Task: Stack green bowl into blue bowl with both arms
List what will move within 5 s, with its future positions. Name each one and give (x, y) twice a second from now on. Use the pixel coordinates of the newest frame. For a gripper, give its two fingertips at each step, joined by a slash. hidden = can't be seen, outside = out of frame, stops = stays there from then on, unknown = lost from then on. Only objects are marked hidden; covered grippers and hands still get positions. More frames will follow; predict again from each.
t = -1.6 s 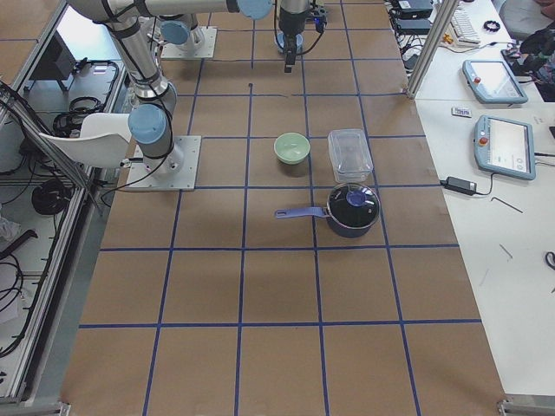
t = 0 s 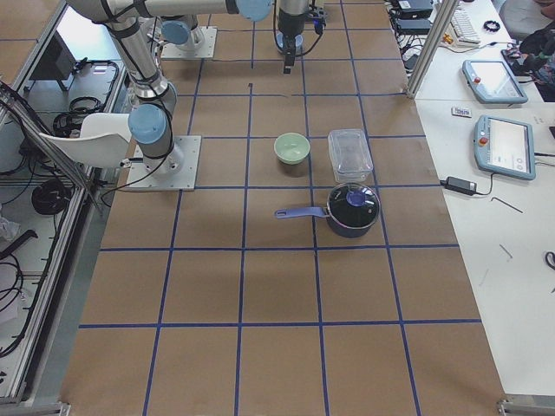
blue bowl: (289, 42) (289, 42) (289, 42) (289, 42) (289, 42) (289, 42) (289, 42) (289, 42) hidden hidden (300, 49)
left gripper: (287, 74)/(287, 69) (287, 74)/(287, 69) (287, 74)/(287, 69) (287, 74)/(287, 69) (287, 74)/(287, 69) (287, 75)/(287, 71) (288, 79)/(288, 74) (289, 88)/(290, 82) (293, 112)/(294, 106) (295, 128)/(295, 122) (294, 137)/(294, 130)
right gripper: outside outside outside outside outside outside outside outside (293, 32)/(293, 29) (294, 36)/(294, 33) (297, 43)/(297, 39)

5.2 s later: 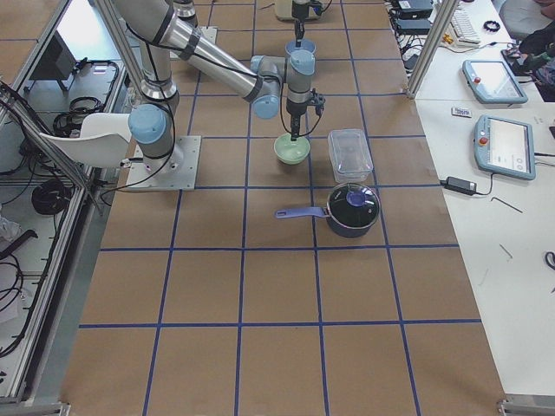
green bowl: (292, 148) (290, 149) (288, 150) (293, 139) (301, 123) (303, 106) (303, 87) (302, 79) (299, 81) stops
blue bowl: (300, 49) hidden hidden hidden (295, 88) stops
left gripper: (294, 141)/(294, 134) (292, 140)/(292, 135) (289, 140)/(289, 136) (295, 129)/(295, 125) (302, 114)/(302, 110) (305, 97)/(305, 94) (306, 80)/(306, 76) (305, 72)/(305, 68) (303, 72)/(303, 69) (302, 73)/(302, 69) (311, 73)/(311, 68)
right gripper: (298, 46)/(298, 42) (294, 56)/(294, 52) (291, 66)/(291, 62) (296, 61)/(296, 57) (306, 50)/(306, 45) outside outside outside outside outside outside

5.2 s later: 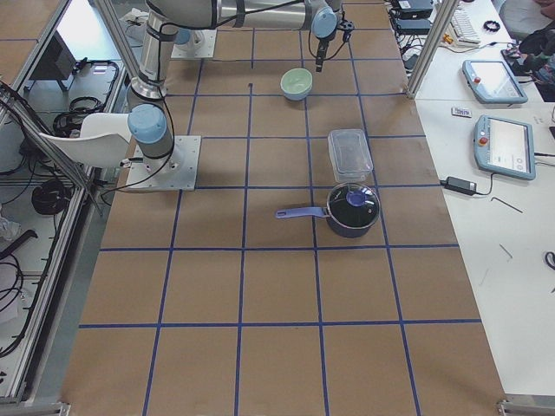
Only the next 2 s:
left gripper: (318, 72)/(318, 67) (327, 80)/(327, 74) (307, 82)/(307, 77) (296, 79)/(296, 74) (290, 75)/(290, 69)

